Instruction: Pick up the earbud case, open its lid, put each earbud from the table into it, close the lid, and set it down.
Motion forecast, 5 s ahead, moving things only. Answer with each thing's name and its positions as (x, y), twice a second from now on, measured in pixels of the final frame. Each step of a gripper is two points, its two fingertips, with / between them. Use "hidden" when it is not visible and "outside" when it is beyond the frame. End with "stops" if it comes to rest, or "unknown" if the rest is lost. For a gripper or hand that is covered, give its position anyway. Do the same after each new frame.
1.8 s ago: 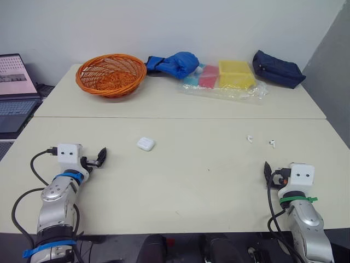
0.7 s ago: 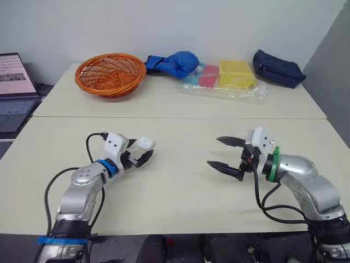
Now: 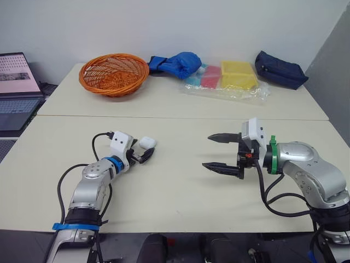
white earbud case: (148, 143) (148, 142) (162, 118) (187, 125) (194, 126) (195, 125) (206, 120) (202, 128) (199, 131) stops
left gripper: (138, 139)/(155, 147) (142, 139)/(156, 146) (159, 110)/(168, 127) (189, 114)/(189, 134) (196, 115)/(194, 135) (198, 115)/(196, 135) (195, 110)/(191, 139) (201, 107)/(194, 134) (201, 112)/(194, 134) (200, 120)/(194, 137) (199, 121)/(195, 133)
right gripper: (202, 164)/(207, 138) (203, 165)/(208, 139) (206, 158)/(213, 134) (187, 140)/(195, 124) (181, 133)/(188, 124) (183, 131)/(189, 125) (194, 127)/(201, 122) (193, 133)/(201, 125) (191, 136)/(199, 127) stops

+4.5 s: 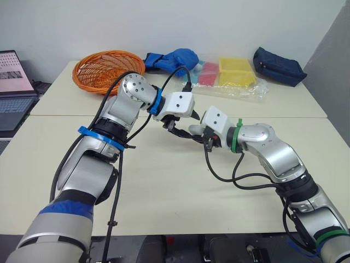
left gripper: (200, 120)/(194, 137) (199, 121)/(195, 133) (199, 121)/(195, 134) (194, 126)/(192, 132) (192, 127)/(190, 132) (196, 125)/(193, 134) (198, 126)/(195, 135) (197, 128)/(195, 137) (196, 130)/(196, 139) (188, 129)/(191, 136) (191, 131)/(196, 138)
right gripper: (191, 137)/(199, 128) (190, 136)/(199, 127) (190, 136)/(199, 127) (190, 135)/(198, 127) (190, 136)/(198, 127) (190, 136)/(198, 127) (191, 137)/(198, 126) (191, 140)/(198, 125) (192, 142)/(198, 123) (209, 140)/(216, 115) (204, 141)/(209, 113)

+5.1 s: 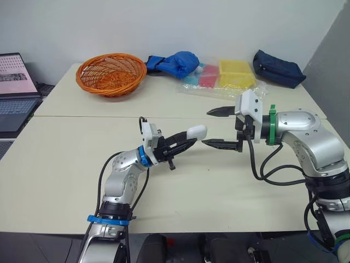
white earbud case: (197, 133) (197, 133) (191, 129) (175, 121) (165, 114) (166, 109) (168, 110) (169, 117) (171, 120) (170, 121) (168, 121)
white earbud: hidden hidden (250, 139) (250, 139) hidden hidden hidden hidden hidden hidden (316, 196)
left gripper: (192, 132)/(197, 139) (192, 132)/(197, 139) (186, 130)/(192, 136) (171, 123)/(178, 127) (162, 117)/(169, 119) (162, 112)/(170, 115) (163, 114)/(171, 117) (165, 120)/(173, 123) (166, 123)/(175, 126) (166, 124)/(174, 127) (164, 125)/(173, 127)
right gripper: (201, 141)/(206, 113) (199, 137)/(205, 110) (207, 134)/(217, 113) (230, 135)/(246, 125) (241, 134)/(258, 131) (239, 136)/(250, 134) (242, 144)/(247, 142) (282, 179)/(283, 174) (306, 192)/(307, 186) (306, 195)/(308, 183) (311, 201)/(313, 187)

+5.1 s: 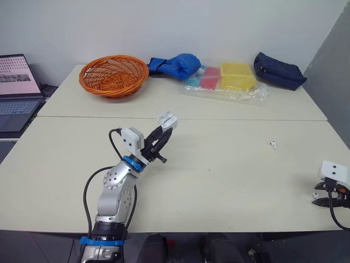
white earbud case: (168, 122) (168, 122) (173, 117) (175, 111) (176, 110) stops
white earbud: (316, 196) (316, 195) (229, 116) (180, 99) (172, 100) (173, 104) (174, 108) hidden hidden hidden (176, 113)
left gripper: (164, 125)/(172, 128) (164, 125)/(172, 128) (169, 120)/(178, 123) (171, 114)/(181, 117) stops
right gripper: (312, 202)/(314, 188) (313, 198)/(314, 192) (225, 120)/(228, 114) (174, 102)/(179, 97) (167, 103)/(172, 99) (168, 106)/(173, 102) (169, 110)/(174, 106) (169, 110)/(176, 105) (178, 114)/(188, 108) (227, 128)/(242, 125) (265, 140)/(282, 139)

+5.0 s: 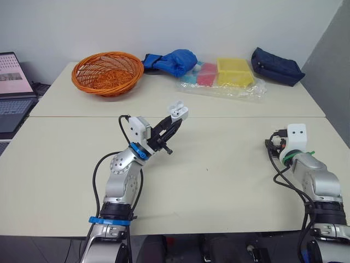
white earbud case: (178, 112) (178, 112) (180, 112) (184, 115) (182, 117) stops
white earbud: (176, 113) (176, 114) (178, 114) (182, 117) (180, 119) stops
left gripper: (173, 115)/(182, 119) (173, 115)/(182, 119) (175, 115)/(184, 119) (179, 119)/(187, 123) (177, 120)/(186, 124) (176, 123)/(185, 127) stops
right gripper: (265, 140)/(282, 139) (261, 139)/(272, 139) (269, 152)/(273, 150) (298, 190)/(297, 183) (307, 194)/(307, 187) (309, 195)/(310, 187) (318, 198)/(318, 191) (318, 199)/(316, 191) (319, 200)/(316, 192) (323, 199)/(319, 192) (323, 198)/(319, 192)

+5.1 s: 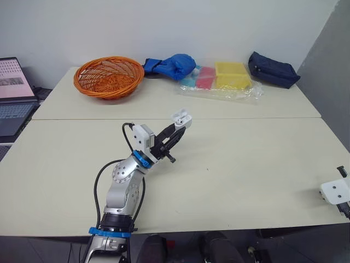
white earbud case: (182, 119) (189, 118) (191, 117) (192, 117) (192, 117) (192, 117) (191, 117) (196, 118) (199, 122) (198, 125) (197, 126)
white earbud: (180, 122) (186, 121) (188, 120) (190, 119) (190, 119) (190, 119) (189, 118) (193, 120) (196, 121) hidden hidden
white earbud: (322, 195) (234, 134) (202, 103) (198, 104) (199, 108) hidden hidden (200, 116) (203, 117) hidden hidden
left gripper: (177, 123)/(186, 127) (184, 122)/(192, 126) (185, 121)/(194, 125) (186, 121)/(195, 125) (187, 120)/(196, 125) (187, 120)/(196, 124) (186, 120)/(195, 124) (190, 121)/(198, 126) (192, 123)/(201, 128) (192, 125)/(200, 131) (191, 126)/(200, 131)
right gripper: (323, 198)/(319, 192) (229, 138)/(232, 131) (197, 105)/(202, 100) (193, 104)/(199, 100) (194, 109)/(200, 105) (194, 109)/(202, 104) (193, 106)/(206, 100) (206, 95)/(213, 91) (197, 103)/(199, 100) (192, 112)/(194, 110) (196, 113)/(199, 111)

